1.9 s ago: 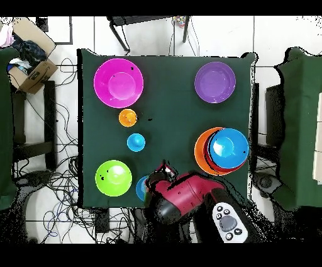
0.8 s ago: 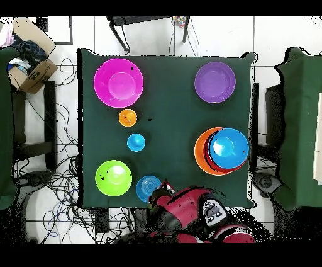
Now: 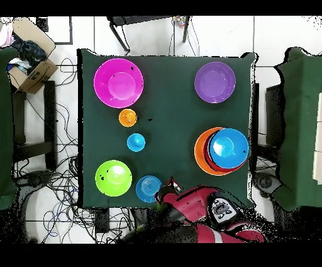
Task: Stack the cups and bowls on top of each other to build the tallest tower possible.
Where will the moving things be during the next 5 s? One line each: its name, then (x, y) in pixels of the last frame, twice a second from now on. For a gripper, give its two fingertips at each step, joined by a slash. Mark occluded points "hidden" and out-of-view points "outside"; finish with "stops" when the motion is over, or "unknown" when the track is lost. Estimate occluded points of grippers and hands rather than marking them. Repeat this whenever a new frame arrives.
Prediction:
gripper: (162, 185)/(169, 179) (162, 185)/(169, 179) (161, 186)/(167, 180) (152, 184)/(158, 178) (152, 185)/(159, 180) (154, 187)/(161, 182) (154, 190)/(161, 184) (155, 190)/(161, 184) (155, 190)/(162, 184) (158, 187)/(159, 186) (157, 185)/(159, 184)

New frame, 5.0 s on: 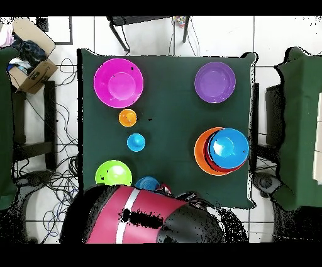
translucent blue cup: (147, 190) (151, 186) (163, 180) (173, 175) (173, 169) (180, 168) (194, 169) (200, 161) (206, 153) (216, 151) (224, 148)
gripper: (157, 185)/(159, 184) (161, 178)/(161, 178) (176, 173)/(176, 173) (186, 168)/(186, 168) (186, 160)/(186, 160) (198, 162)/(198, 162) (211, 160)/(211, 160) (214, 150)/(214, 150) (218, 142)/(218, 142) (227, 141)/(227, 141) (234, 138)/(234, 138)

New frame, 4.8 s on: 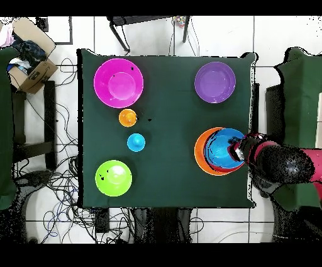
translucent blue cup: (222, 150) (226, 146) (228, 145) (230, 145) (230, 146) (229, 147) (229, 148) (229, 148) (229, 148) (229, 148) (233, 147)
gripper: (232, 140)/(232, 140) (235, 135)/(235, 135) (236, 134)/(236, 134) (239, 133)/(239, 133) (241, 136)/(241, 136) (240, 137)/(240, 137) (240, 138)/(240, 138) (236, 137)/(236, 137) (235, 137)/(235, 137) (235, 138)/(235, 138) (232, 140)/(237, 136)

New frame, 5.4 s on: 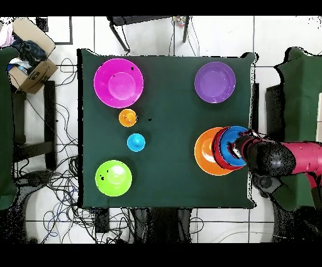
gripper: (230, 142)/(238, 135) (230, 142)/(238, 135) (232, 143)/(240, 136) (231, 148)/(239, 141) (205, 138)/(213, 130) (159, 130)/(167, 123) (148, 132)/(157, 127) (161, 134)/(171, 130) (163, 136)/(173, 132) (153, 138)/(162, 134) (144, 140)/(153, 136)

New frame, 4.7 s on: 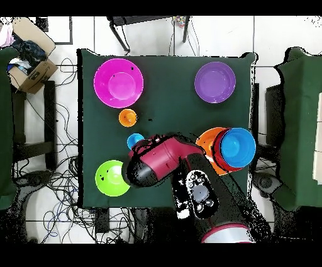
gripper: (147, 140)/(156, 136) (145, 137)/(155, 133) (152, 132)/(161, 129) (151, 131)/(161, 129) (144, 131)/(154, 128) (138, 133)/(147, 130) (140, 140)/(149, 137) (144, 159)/(154, 157) (138, 167)/(148, 165) (130, 169)/(139, 166) (124, 170)/(133, 167)

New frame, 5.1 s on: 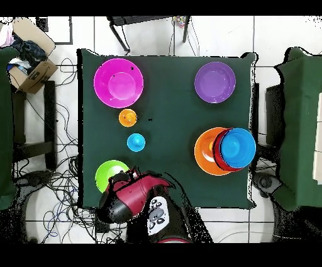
gripper: (123, 171)/(133, 167) (126, 174)/(135, 170) (131, 176)/(140, 173) (132, 179)/(141, 176) (132, 179)/(141, 176) (132, 179)/(141, 176) (129, 176)/(138, 173) (124, 175)/(133, 172) (123, 177)/(132, 174) (123, 178)/(132, 175) (125, 181)/(133, 178)

